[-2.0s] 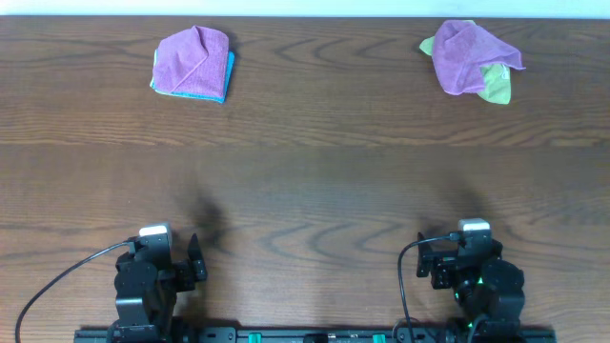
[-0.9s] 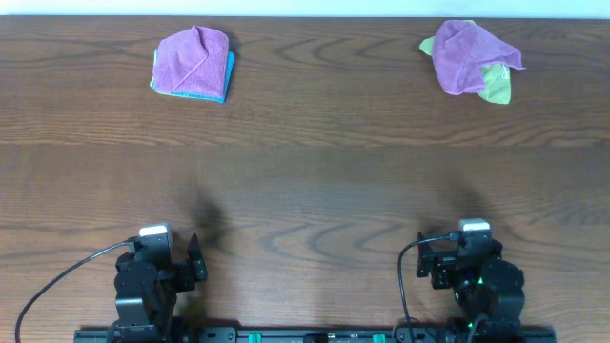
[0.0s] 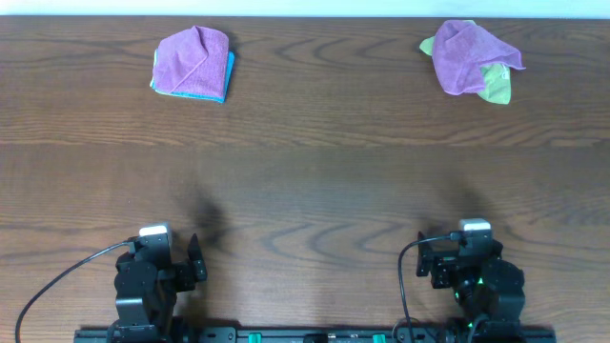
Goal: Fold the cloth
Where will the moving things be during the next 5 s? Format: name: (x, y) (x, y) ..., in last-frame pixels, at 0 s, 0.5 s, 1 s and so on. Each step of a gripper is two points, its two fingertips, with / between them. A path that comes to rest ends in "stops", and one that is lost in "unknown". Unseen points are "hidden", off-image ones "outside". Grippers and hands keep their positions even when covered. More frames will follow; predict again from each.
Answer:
purple cloth: (471, 55) (471, 55) (471, 55) (471, 55) (471, 55) (471, 55) (471, 55) (471, 55) (470, 55) (470, 50) (459, 70)
robot's right gripper: (420, 234)/(469, 231) (444, 206)/(494, 216) (467, 112)/(519, 126) (479, 54)/(528, 67) (481, 27)/(529, 39) (460, 31)/(498, 44) (438, 38)/(471, 50) (442, 40)/(474, 53) (448, 49)/(467, 57) (460, 45)/(460, 45) (472, 22)/(472, 22)

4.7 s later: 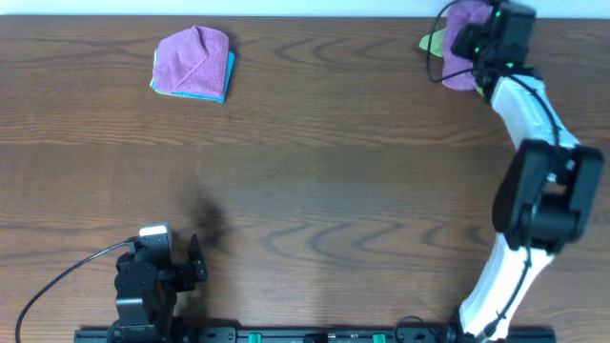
purple cloth: (471, 44) (451, 87) (431, 131) (404, 200) (343, 231) (318, 201) (332, 187) stops
robot's left gripper: (147, 242)/(195, 237) (147, 242)/(195, 237) (147, 242)/(195, 237) (147, 242)/(195, 237) (147, 242)/(195, 237) (147, 242)/(195, 237) (159, 238)/(206, 237) (188, 236)/(227, 230) (206, 214)/(239, 198) (213, 215)/(242, 195) (213, 216)/(242, 195)
robot's right gripper: (469, 27)/(469, 27) (471, 44)/(471, 44) (433, 114)/(433, 114) (415, 215)/(415, 215) (336, 228)/(336, 228) (329, 181)/(349, 174) (373, 160)/(418, 157) (356, 190)/(394, 174) (337, 196)/(368, 175) (336, 193)/(363, 174) (332, 190)/(356, 173)

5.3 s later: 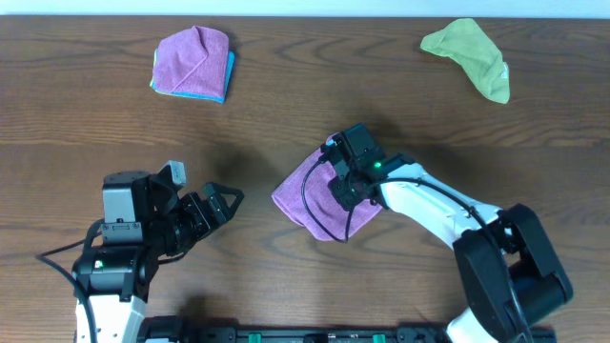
purple cloth: (331, 189) (325, 188) (323, 183) (327, 181) (332, 178) (339, 173) (341, 168) stops
robot's left gripper: (213, 216)/(242, 195) (213, 216)/(242, 195) (214, 218)/(241, 193) (214, 219)/(240, 193) (226, 228)/(250, 197) (278, 217)/(303, 193) (302, 232)/(321, 206) (311, 224)/(329, 197) (320, 213)/(338, 184) (333, 207)/(350, 182) (340, 212)/(356, 188)
robot's right gripper: (337, 192)/(349, 183) (340, 178)/(340, 178) (338, 160)/(343, 158) (347, 155)/(347, 155) (375, 136)/(375, 136) (381, 129)/(381, 129) (380, 124)/(380, 124) (374, 126)/(374, 126) (372, 127)/(372, 127) stops

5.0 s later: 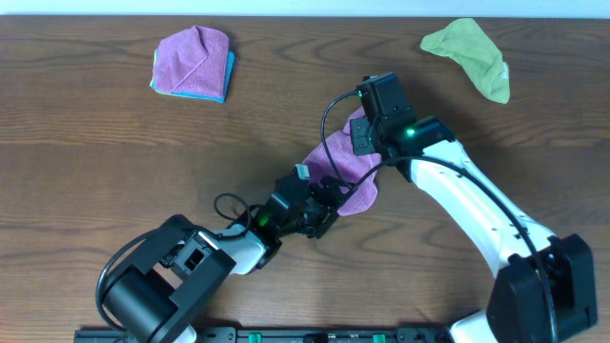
purple cloth: (343, 166) (341, 168) (342, 167) (343, 166) (343, 165) (344, 162) (336, 152) (327, 102) (323, 85) (330, 89) (339, 97)
robot's left gripper: (340, 212)/(356, 188) (342, 215)/(356, 195) (335, 210)/(350, 191) (340, 205)/(354, 185) (353, 198)/(353, 198) (341, 178)/(341, 177) (298, 140)/(298, 139) (280, 75)/(280, 74) (258, 58)/(258, 57) (273, 52)/(273, 52) (289, 61)/(289, 61)
robot's right gripper: (369, 128)/(369, 128) (369, 128)/(369, 128) (369, 128)/(369, 128) (367, 128)/(367, 128) (367, 129)/(367, 129) (371, 132)/(371, 132) (381, 111)/(381, 111) (380, 68)/(380, 68) (393, 43)/(393, 43) (393, 40)/(393, 40) (403, 69)/(403, 69)

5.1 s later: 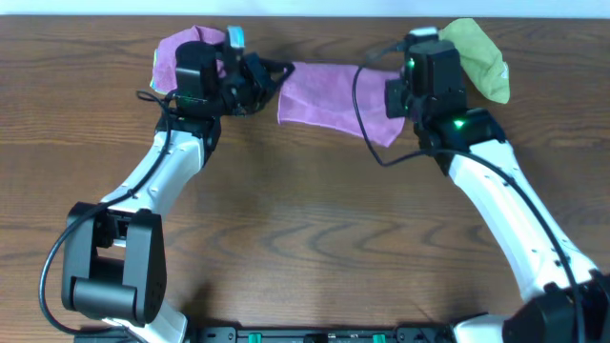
purple cloth: (340, 99) (337, 133) (321, 165) (316, 188) (318, 204) (319, 208) (316, 192) (314, 176) (313, 173) stops
robot's left gripper: (293, 72)/(294, 71) (297, 117)/(298, 116) (284, 169)/(285, 168) (278, 204)/(279, 204) (274, 241)/(274, 241) (273, 246)/(274, 245) (270, 203)/(271, 202) (260, 173)/(260, 173) (260, 162)/(261, 161) (261, 157)/(261, 156) (255, 160)/(261, 154)
robot's right gripper: (405, 82)/(405, 82) (394, 112)/(394, 112) (364, 150)/(364, 150) (374, 181)/(374, 181) (370, 229)/(370, 229) (371, 238)/(371, 238) (370, 198)/(370, 198) (370, 165)/(370, 165) (369, 151)/(369, 151) (368, 145)/(368, 145) (362, 148)/(373, 147)

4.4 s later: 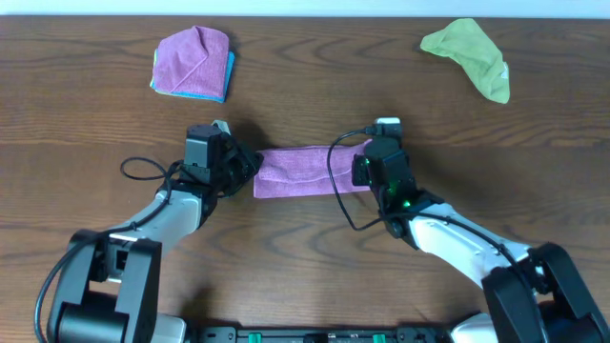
purple cloth: (314, 171) (315, 171) (316, 171) (321, 171) (321, 171) (321, 171) (321, 171) (321, 171) (321, 171) (320, 170) (324, 161)
robot's left gripper: (260, 157)/(261, 157) (258, 158)/(260, 156) (245, 166)/(259, 150) (242, 175)/(258, 159) (268, 172)/(273, 168) (264, 167)/(268, 165) (263, 171)/(267, 169) stops
robot's right gripper: (368, 146)/(368, 146) (364, 148)/(370, 148) (356, 155)/(384, 152) (366, 166)/(404, 166) (373, 179)/(407, 196) (378, 176)/(409, 197) (369, 176)/(399, 197) (367, 170)/(396, 190) (370, 167)/(384, 177) (374, 166)/(374, 166) (369, 146)/(369, 146)

